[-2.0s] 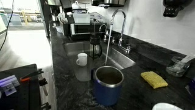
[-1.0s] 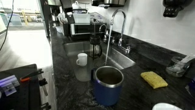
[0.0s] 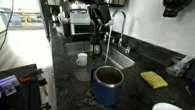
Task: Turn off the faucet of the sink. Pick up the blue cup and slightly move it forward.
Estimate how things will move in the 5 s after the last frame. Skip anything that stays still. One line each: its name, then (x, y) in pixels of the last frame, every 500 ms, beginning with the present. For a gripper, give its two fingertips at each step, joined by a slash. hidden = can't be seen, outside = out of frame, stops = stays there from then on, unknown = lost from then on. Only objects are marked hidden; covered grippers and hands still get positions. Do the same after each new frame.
gripper: (107, 31)/(98, 29) (120, 36)/(109, 33) (119, 36)/(109, 32) (121, 36)/(111, 32) (124, 37)/(114, 33) (129, 46)/(118, 42) (127, 45)/(117, 41) (125, 43)/(115, 39) (127, 42)/(116, 38) (127, 42)/(116, 38) (128, 37)/(118, 33)

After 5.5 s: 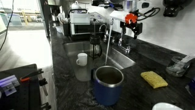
gripper: (135, 39)/(125, 35) (132, 40)/(122, 35) (130, 44)/(121, 38) (133, 45)/(123, 41) (139, 46)/(127, 43) (152, 51)/(138, 47) (153, 59)/(138, 54) (146, 55)/(132, 49) (141, 52)/(129, 46) (147, 47)/(135, 43) (148, 49)/(136, 45)

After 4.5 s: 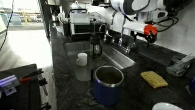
gripper: (148, 47)/(135, 43) (149, 48)/(136, 44) (149, 42)/(136, 39) (137, 42)/(126, 38) (141, 38)/(130, 34) (145, 38)/(132, 35) (135, 38)/(124, 33) (131, 38)/(120, 33) (129, 37)/(119, 32) (111, 31)/(110, 26) (105, 30)/(106, 25)

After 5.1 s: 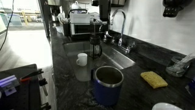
blue metal mug: (108, 85) (108, 85) (108, 85) (108, 85) (108, 85) (108, 85) (108, 85) (108, 85) (108, 85) (111, 84) (125, 82)
gripper: (105, 30)/(107, 25) (90, 32)/(101, 28) (78, 37)/(94, 33) (77, 45)/(94, 40) (91, 50)/(101, 41) (92, 61)/(101, 51) (87, 72)/(99, 61) (85, 79)/(96, 70) (89, 80)/(93, 77) (91, 79)/(94, 77) (106, 76)/(108, 74)

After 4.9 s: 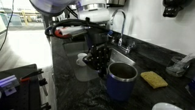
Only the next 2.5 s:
blue metal mug: (121, 81) (138, 87) (157, 86) (161, 85) stops
gripper: (102, 76)/(104, 74) (116, 81)/(118, 79) (134, 81)/(136, 79) (138, 78)/(141, 75) (130, 75)/(139, 68) (115, 61)/(125, 55)

